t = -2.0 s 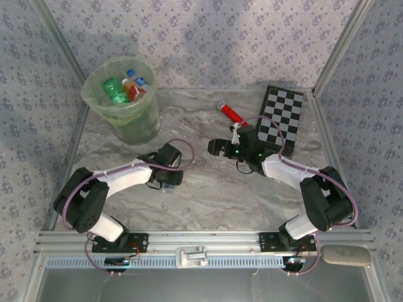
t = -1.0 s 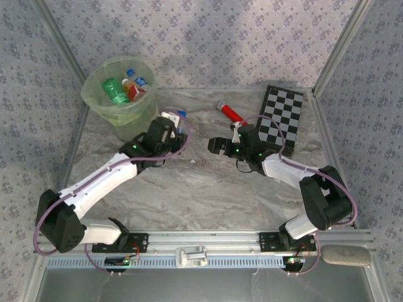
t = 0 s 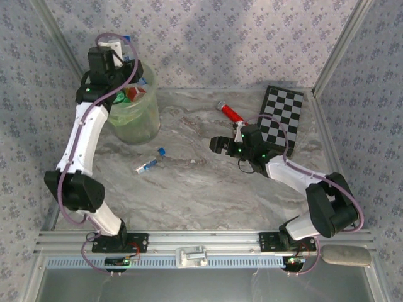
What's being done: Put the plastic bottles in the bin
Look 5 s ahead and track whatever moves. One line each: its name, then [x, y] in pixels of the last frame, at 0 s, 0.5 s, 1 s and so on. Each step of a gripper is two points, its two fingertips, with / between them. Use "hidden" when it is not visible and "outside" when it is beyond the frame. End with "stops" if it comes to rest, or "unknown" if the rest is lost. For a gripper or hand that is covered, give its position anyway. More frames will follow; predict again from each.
large clear bottle with blue cap: [128, 59] [134, 63] [136, 70] stops
robot's left gripper: [126, 67]/[137, 65] [136, 69]/[145, 62] [130, 75]/[141, 64] [118, 77]/[136, 61] [112, 81]/[134, 72] [136, 137]/[155, 133] [130, 159]/[151, 153] [129, 154]/[150, 150] [136, 157]/[156, 153] [143, 163]/[163, 161] [150, 163]/[161, 162]
robot's right gripper: [212, 142]/[228, 146] [217, 143]/[234, 145] [221, 144]/[238, 147] [221, 144]/[239, 147] [221, 146]/[238, 149] [221, 148]/[239, 151] [220, 150]/[237, 154] [210, 156]/[226, 159] stops

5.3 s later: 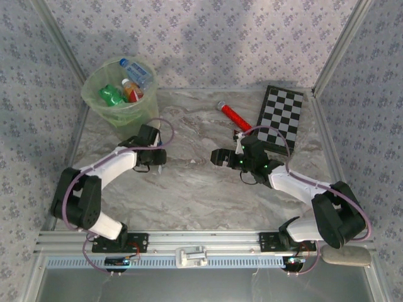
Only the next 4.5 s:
small clear bottle with blue cap: [157, 156] [154, 105] [131, 70] [116, 67] [116, 82] [115, 84] [115, 86] stops
robot's left gripper: [152, 158]/[162, 158] [150, 107]/[161, 106] [119, 63]/[133, 63] [108, 70]/[121, 68] [107, 81]/[122, 77] [96, 76]/[121, 68] [102, 108]/[125, 102] [115, 148]/[138, 144] [112, 152]/[134, 150] [115, 148]/[137, 147]
robot's right gripper: [212, 156]/[229, 159] [212, 155]/[229, 158] [216, 152]/[233, 155] [219, 152]/[236, 155] [223, 151]/[240, 154] [224, 152]/[241, 155] [244, 142]/[264, 145] [279, 138]/[301, 145] [275, 141]/[297, 145] [274, 143]/[296, 147]

